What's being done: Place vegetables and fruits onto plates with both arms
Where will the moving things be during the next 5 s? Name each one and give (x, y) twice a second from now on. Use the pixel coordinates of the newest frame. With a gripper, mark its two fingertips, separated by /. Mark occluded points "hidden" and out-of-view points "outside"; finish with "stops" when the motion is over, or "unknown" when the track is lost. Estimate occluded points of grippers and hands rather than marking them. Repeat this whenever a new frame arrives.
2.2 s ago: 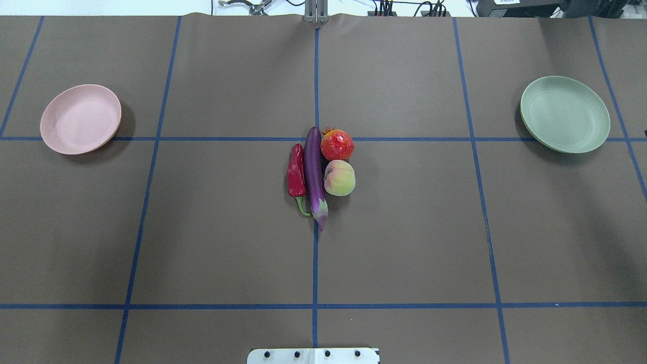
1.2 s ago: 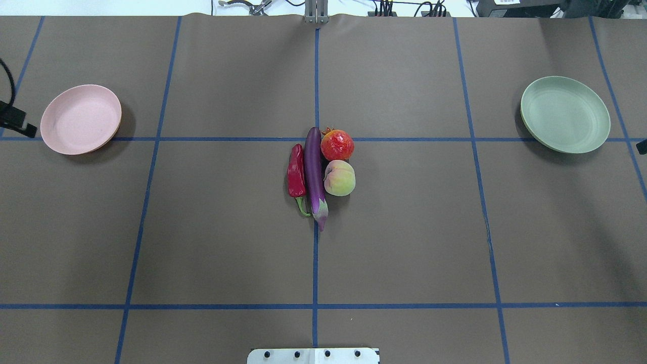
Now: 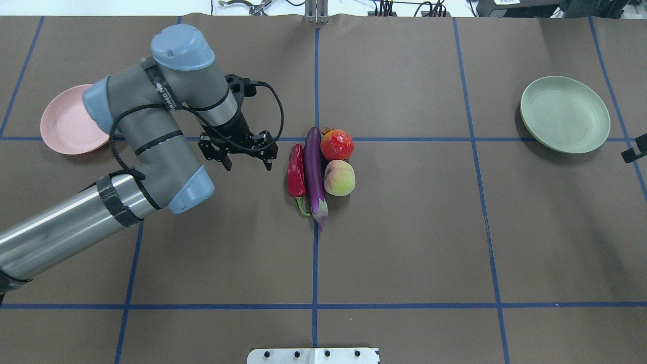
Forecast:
red chili pepper: (297, 176) (297, 176) (297, 176) (297, 176) (297, 176) (297, 176) (296, 171) (259, 139) (148, 111) (88, 110) (69, 120)
robot's left gripper: (229, 167)/(265, 167) (259, 174)/(295, 172) (267, 173)/(299, 170) (272, 172)/(301, 169) (275, 172)/(301, 170) (282, 172)/(304, 170) (288, 171)/(298, 170) (255, 139)/(265, 136) (142, 103)/(152, 98) (63, 106)/(76, 102) (44, 108)/(77, 99)
robot's right gripper: (626, 159)/outside (625, 159)/outside (624, 159)/outside (624, 159)/outside (624, 159)/outside (625, 159)/outside (625, 159)/outside (624, 158)/outside (610, 160)/(641, 155) (576, 166)/(608, 162) (506, 162)/(541, 164)

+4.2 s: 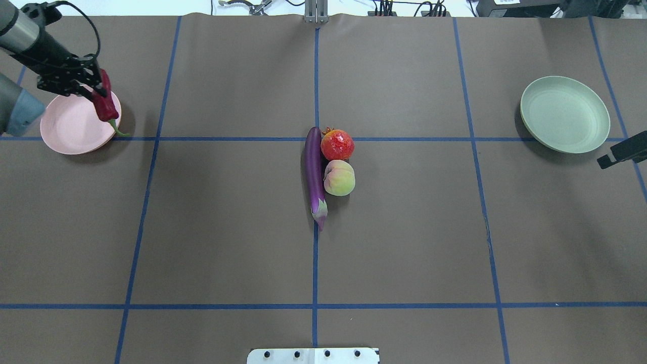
red chili pepper: (105, 101) (78, 115) (70, 120) stops
yellow-pink peach: (340, 178) (340, 178) (340, 178) (340, 178) (340, 178) (340, 178) (340, 178) (339, 178) (338, 179) (350, 163) (391, 141)
red pomegranate: (337, 145) (337, 145) (337, 145) (337, 145) (337, 145) (337, 145) (337, 145) (337, 145) (337, 145) (342, 136) (342, 123)
robot's left gripper: (101, 100)/(111, 96) (52, 110)/(74, 103) (46, 104)/(81, 94) (85, 104)/(118, 91) (120, 123)/(153, 110) (129, 132)/(162, 119) (133, 135)/(166, 122) (134, 135)/(167, 122) (141, 135)/(174, 122) (196, 141)/(229, 127) (261, 162)/(292, 149)
robot's right gripper: (601, 164)/(632, 159) (551, 162)/(583, 161) (478, 164)/(515, 167) (388, 181)/(428, 187) (342, 183)/(381, 194) (328, 171)/(364, 185) (325, 168)/(360, 183) (322, 175)/(355, 189) (325, 178)/(352, 189) (338, 160)/(365, 172) (383, 132)/(409, 147)

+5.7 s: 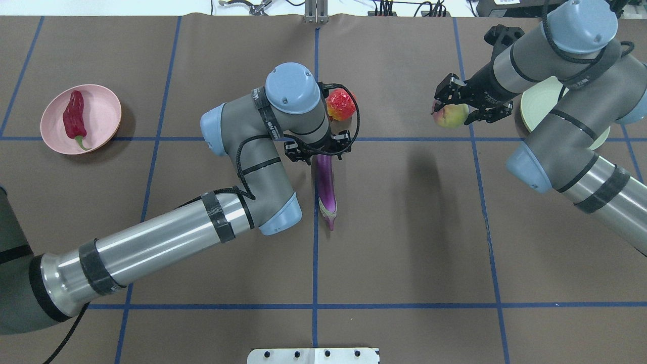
purple eggplant: (326, 182) (298, 164) (270, 145) (242, 127) (160, 106) (117, 115) (100, 121) (96, 125) stops
yellow-pink peach: (451, 111) (486, 108) (522, 104) (557, 100) (572, 106) (574, 112) (574, 114) hidden hidden (574, 114) (574, 114)
robot's left gripper: (310, 162)/(339, 157) (313, 172)/(340, 172) (315, 155)/(329, 155) (235, 120)/(249, 118) (134, 91)/(149, 87) (93, 108)/(108, 103) (90, 124)/(108, 117) (81, 121)/(117, 106) stops
robot's right gripper: (436, 110)/(463, 122) (450, 106)/(477, 117) (494, 96)/(521, 103) (544, 102)/(573, 106) (561, 108)/(593, 111) (551, 99)/(587, 103) (526, 84)/(561, 89) (468, 78)/(503, 89) (388, 77)/(421, 92) (347, 82)/(374, 107) (338, 92)/(361, 119)

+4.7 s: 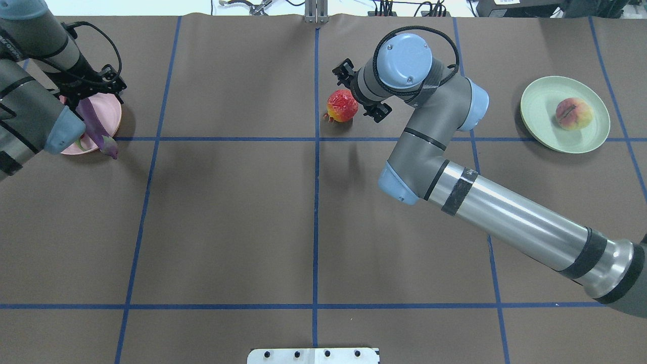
red pomegranate: (342, 105) (342, 105) (342, 105) (341, 105) (341, 105) (344, 100) (414, 98) (487, 96) (544, 100) (554, 114) (546, 117)
robot's right gripper: (342, 85)/(366, 112) (338, 93)/(361, 120) (336, 91)/(359, 117) (336, 92)/(358, 118) (334, 93)/(354, 116) (343, 86)/(363, 106) (418, 62)/(441, 79) (498, 66)/(523, 82) (536, 92)/(562, 109) (546, 103)/(574, 121) (541, 98)/(572, 118)

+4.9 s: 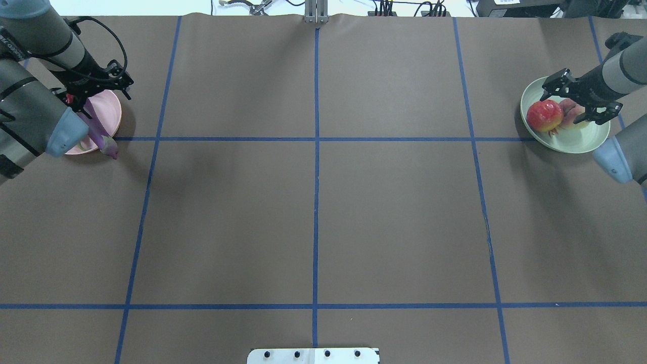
robot's left gripper: (92, 116)/(127, 99) (89, 116)/(126, 100) (55, 128)/(96, 119) outside/(25, 127) outside outside outside outside outside outside outside
robot's right gripper: (543, 100)/(574, 120) (546, 89)/(579, 110) (575, 84)/(615, 98) (627, 96)/outside outside outside outside outside stops

